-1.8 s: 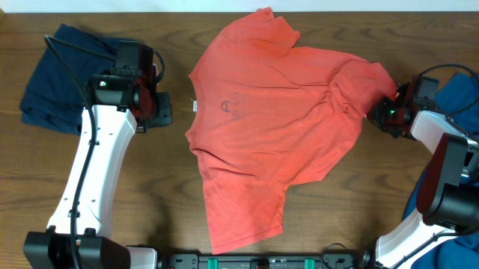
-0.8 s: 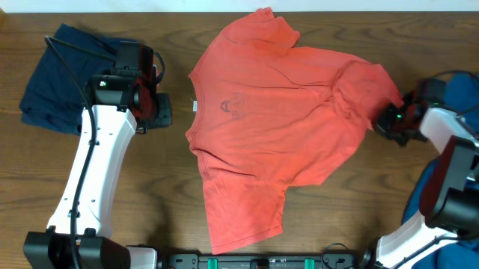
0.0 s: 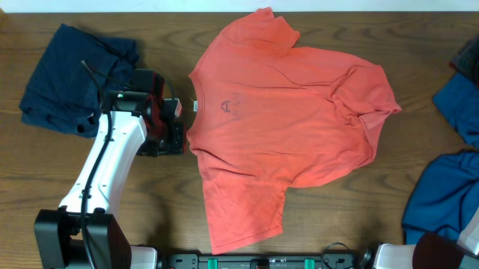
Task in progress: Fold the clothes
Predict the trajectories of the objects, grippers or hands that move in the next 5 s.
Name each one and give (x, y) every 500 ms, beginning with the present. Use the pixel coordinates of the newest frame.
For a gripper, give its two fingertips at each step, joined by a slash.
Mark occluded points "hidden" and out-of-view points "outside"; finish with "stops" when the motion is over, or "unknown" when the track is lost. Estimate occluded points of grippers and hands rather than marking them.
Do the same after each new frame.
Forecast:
robot's left gripper: (170, 150)/(185, 149) (178, 145)/(194, 145) (190, 156)/(205, 156) (191, 154)/(206, 155) stops
robot's right gripper: (462, 56)/(462, 56) (398, 118)/(406, 123) (367, 124)/(372, 131) (370, 125)/(373, 129) (372, 119)/(372, 119) (443, 105)/(443, 105) (395, 111)/(399, 115) (365, 119)/(372, 129) (365, 122)/(366, 124) (376, 109)/(376, 109) (387, 105)/(387, 105)

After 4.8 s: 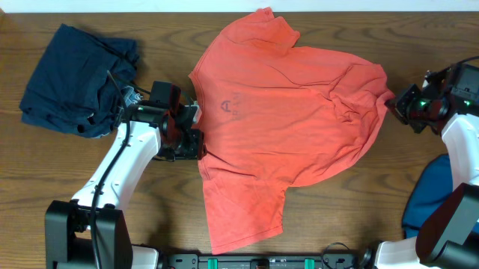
coral red t-shirt: (278, 123) (278, 123) (278, 123) (289, 126) (299, 130) (295, 133) (281, 137) (269, 139) (265, 138) (274, 136) (282, 133)
robot's left gripper: (191, 151)/(206, 152) (191, 151)/(206, 152) (191, 152)/(206, 152) (190, 158)/(205, 158) (190, 163)/(207, 163) (197, 160)/(212, 159) (173, 181)/(174, 180) (137, 176)/(149, 170) (158, 160)/(171, 155) (175, 184)/(188, 182) (170, 186)/(183, 183)
robot's right gripper: (387, 103)/(387, 103) (388, 105)/(389, 105) (391, 108)/(391, 108) (478, 133)/(478, 134) (476, 123)/outside (454, 102)/(470, 118) (453, 102)/(470, 118) (413, 97)/(429, 109) (386, 114)/(399, 124) (372, 113)/(372, 113) (396, 69)/(407, 74)

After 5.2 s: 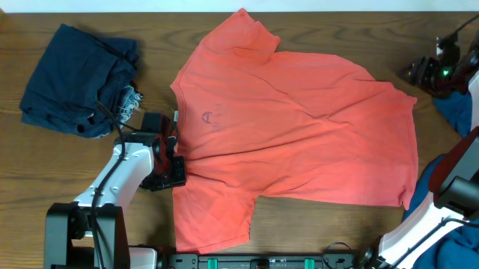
coral red t-shirt: (286, 132) (285, 133) (282, 133) (276, 134) (276, 134) (276, 134) (280, 132) (284, 131) stops
robot's left gripper: (170, 184)/(184, 182) (189, 156)/(201, 153) (198, 151)/(210, 149) (200, 160)/(212, 160) stops
robot's right gripper: (401, 79)/(417, 88) (381, 109)/(383, 110) (336, 129)/(336, 129) (348, 94)/(361, 98) (364, 102)/(370, 106) (350, 101)/(351, 101) (377, 60)/(377, 60) (353, 63)/(377, 69) (382, 76)/(399, 83) (392, 84)/(392, 84) (420, 69)/(437, 77)

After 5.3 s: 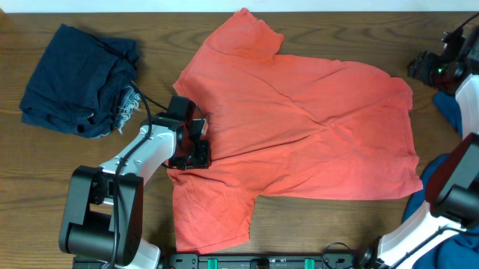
robot's left gripper: (199, 164)/(211, 163) (199, 164)/(211, 164) (199, 164)/(211, 163) (200, 163)/(212, 163) (200, 162)/(212, 162) (200, 162)/(212, 162) (200, 164)/(212, 164) (199, 140)/(213, 140) (197, 143)/(211, 143) (196, 133)/(214, 134) (187, 146)/(188, 146)
robot's right gripper: (410, 65)/(431, 74) (397, 81)/(398, 82) (366, 104)/(369, 105) (374, 73)/(392, 78) (367, 88)/(372, 90) (394, 56)/(396, 57) (402, 71)/(414, 80) (403, 127)/(405, 128) (410, 181)/(410, 182) (451, 171)/(455, 176) (424, 130)/(431, 137)

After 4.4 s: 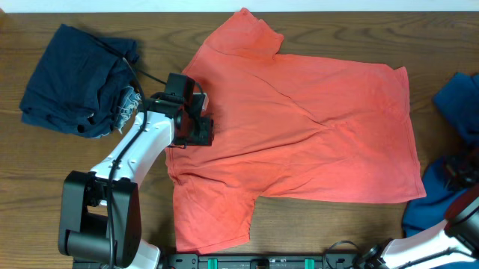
coral red t-shirt: (289, 130) (289, 130) (271, 132) (260, 133) (261, 133) (263, 134) (264, 134) (264, 134) (269, 131) (277, 127) (279, 126)
robot's left gripper: (196, 136)/(213, 137) (193, 145)/(194, 145) (156, 137)/(157, 137) (147, 136)/(154, 133) (132, 123)/(146, 118) (152, 125)/(167, 122) (176, 126)/(193, 126) (176, 126)/(193, 126) (176, 126)/(193, 126) (176, 127)/(193, 127) (160, 139)/(186, 135)
robot's right gripper: (449, 188)/(451, 190) (430, 130)/(436, 138) (400, 136)/(408, 142) (379, 187)/(379, 187) (419, 204)/(419, 204) (406, 93)/(419, 103) (392, 70)/(406, 82) (388, 70)/(398, 78) (401, 44)/(401, 44) (405, 20)/(423, 34) (417, 24)/(429, 40)

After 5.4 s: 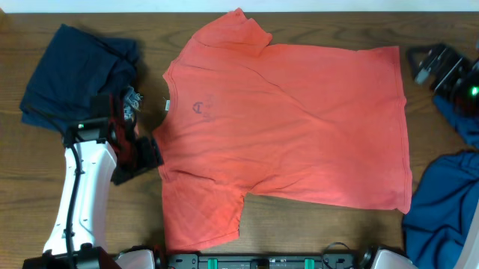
robot's left gripper: (136, 174)/(161, 163) (157, 204)/(172, 196) (169, 224)/(183, 215) (173, 221)/(183, 213) (181, 204)/(181, 203) (174, 191)/(186, 181) (171, 217)/(186, 205) (184, 222)/(185, 222) (188, 208)/(189, 208) (195, 163)/(196, 162) (187, 180)/(197, 171)
robot's right gripper: (407, 56)/(437, 76) (388, 105)/(418, 129) (386, 106)/(417, 129) (389, 103)/(420, 125) (392, 96)/(423, 118) (392, 97)/(423, 119) (392, 97)/(423, 119) (393, 95)/(424, 117) stops

